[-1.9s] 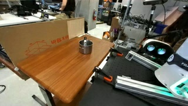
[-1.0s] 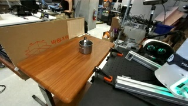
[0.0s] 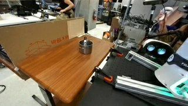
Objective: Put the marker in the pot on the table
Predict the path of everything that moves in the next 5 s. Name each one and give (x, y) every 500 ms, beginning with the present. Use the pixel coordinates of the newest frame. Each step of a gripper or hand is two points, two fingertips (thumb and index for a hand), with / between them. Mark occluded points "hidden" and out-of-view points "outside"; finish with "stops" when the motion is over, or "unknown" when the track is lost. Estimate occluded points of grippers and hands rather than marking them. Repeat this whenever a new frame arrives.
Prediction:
human hand holding a controller: (163, 14)/(160, 14) (162, 16)/(158, 16) (158, 21)/(153, 22) (153, 27)/(149, 29) (151, 29)/(148, 31) (150, 30)/(147, 33) (159, 21)/(154, 23) (162, 18)/(157, 19) (166, 19)/(161, 19) (166, 22)/(162, 23) (168, 26)/(163, 26)

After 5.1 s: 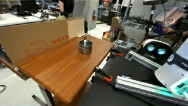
white marker with black cap: (85, 44) (85, 44) (85, 44) (85, 44) (85, 44) (85, 44) (85, 44) (85, 44) (85, 44) (85, 44) (83, 38)
human hand holding a controller: (168, 26)/(164, 26) (168, 28)/(163, 30) (164, 33)/(160, 35) outside outside outside outside outside outside outside (162, 38)/(159, 40)
gripper: (120, 4)/(115, 4) (120, 15)/(113, 11) (113, 16)/(101, 9) (103, 20)/(89, 14) (100, 28)/(87, 24) (94, 33)/(81, 31) (92, 38)/(80, 36) (90, 40)/(80, 39) (86, 40)/(83, 40) (86, 40)/(84, 40) (84, 34)/(82, 34)

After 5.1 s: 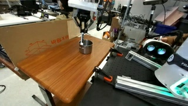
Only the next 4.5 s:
white marker with black cap: (82, 37) (84, 25) (90, 27) (89, 31) (87, 35) (86, 38) (87, 40) stops
human hand holding a controller: (162, 38)/(159, 40) (158, 37)/(155, 39) outside outside outside outside outside outside outside (164, 40)/(161, 41)
gripper: (84, 33)/(81, 33) (86, 20)/(84, 19) (92, 23)/(89, 22) (91, 28)/(89, 27) (89, 32)/(87, 31) (88, 37)/(86, 36) (88, 40)/(86, 39) (90, 39)/(83, 37) (90, 31)/(81, 28) (95, 23)/(85, 19)

